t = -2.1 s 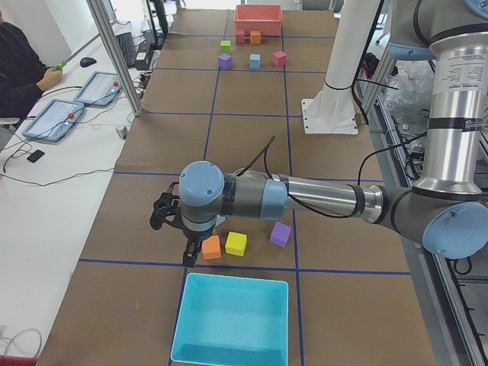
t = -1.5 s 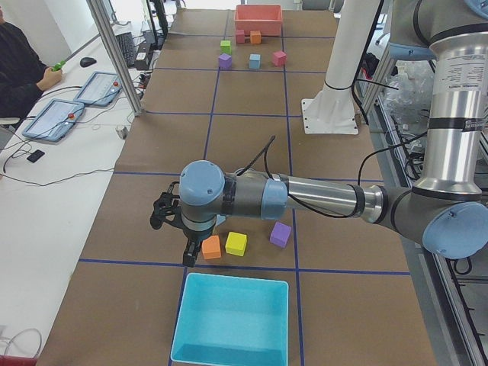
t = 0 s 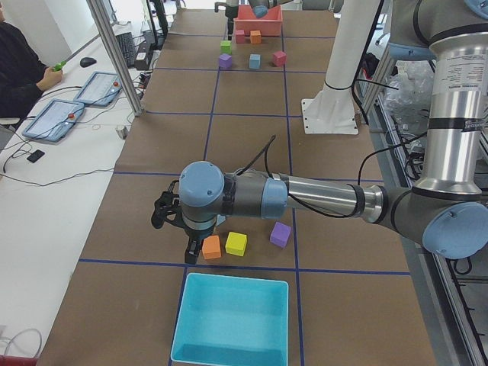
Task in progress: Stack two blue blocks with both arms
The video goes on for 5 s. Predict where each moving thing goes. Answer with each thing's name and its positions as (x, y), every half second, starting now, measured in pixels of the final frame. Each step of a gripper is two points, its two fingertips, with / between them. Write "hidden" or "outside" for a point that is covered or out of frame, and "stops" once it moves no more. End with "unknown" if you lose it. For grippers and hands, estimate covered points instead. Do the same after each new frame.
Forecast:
robot's right gripper: (231, 47)/(231, 41) (242, 56)/(242, 51) (248, 59)/(249, 53) (254, 54)/(255, 48) (253, 59)/(255, 52) (255, 62)/(256, 55) (257, 65)/(258, 58) (258, 67)/(258, 59) (256, 65)/(256, 57) (253, 66)/(253, 58) (253, 67)/(252, 59)

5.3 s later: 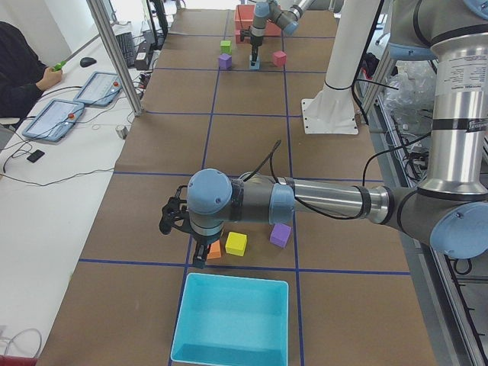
light blue block: (254, 63) (249, 66) (245, 69) (241, 73) (239, 85) (237, 98) (237, 107) (238, 110) stops
robot's left gripper: (201, 260)/(210, 230) (201, 260)/(210, 230) (201, 260)/(210, 230) (201, 261)/(210, 231) (202, 262)/(210, 232) (202, 262)/(210, 233) (202, 263)/(210, 233) (202, 264)/(211, 234) (202, 264)/(211, 234) (201, 263)/(209, 233) (180, 235)/(195, 210)
robot's right gripper: (252, 66)/(252, 60) (253, 67)/(253, 61) (245, 66)/(246, 60) (238, 76)/(239, 69) (233, 90)/(235, 83) (232, 104)/(233, 96) (235, 112)/(235, 104) (236, 114)/(237, 107) (236, 115)/(237, 106) (233, 113)/(234, 102) (213, 80)/(213, 71)

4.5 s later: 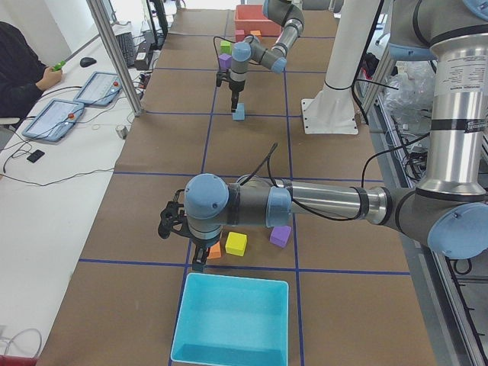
robot's left gripper: (201, 263)/(209, 233) (180, 235)/(195, 210) (180, 209)/(198, 192) (188, 203)/(207, 190) (189, 209)/(208, 197) (195, 209)/(213, 197) (198, 215)/(216, 203) (202, 217)/(220, 205) (204, 222)/(222, 210) stops
robot's right gripper: (233, 113)/(234, 102) (213, 80)/(213, 71) (204, 42)/(203, 35) (211, 16)/(210, 9) outside outside stops

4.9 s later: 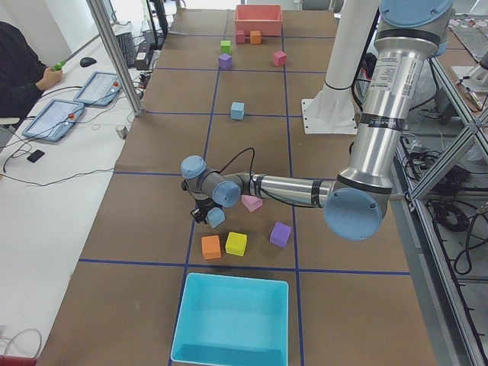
light blue block: (215, 216) (215, 206) (216, 185) (223, 139) (229, 114) (235, 102) (238, 95) (237, 96) stops
robot's left gripper: (205, 223)/(220, 212) (207, 220)/(219, 212) (208, 188)/(217, 178) (220, 135)/(224, 124) (235, 112)/(236, 101) (239, 102)/(240, 93) (233, 103)/(235, 95) (232, 104)/(235, 97) stops

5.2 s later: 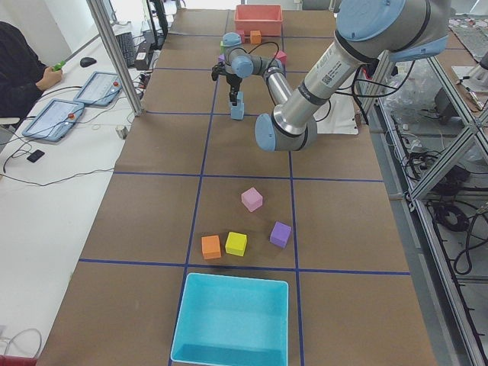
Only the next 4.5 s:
robot's left gripper: (235, 106)/(237, 99) (236, 107)/(238, 100) (237, 108)/(239, 101) (237, 108)/(240, 101) (238, 108)/(241, 99) (229, 101)/(234, 88) (205, 124)/(213, 108) (190, 182)/(200, 162) (189, 231)/(200, 206) (187, 252)/(198, 226)

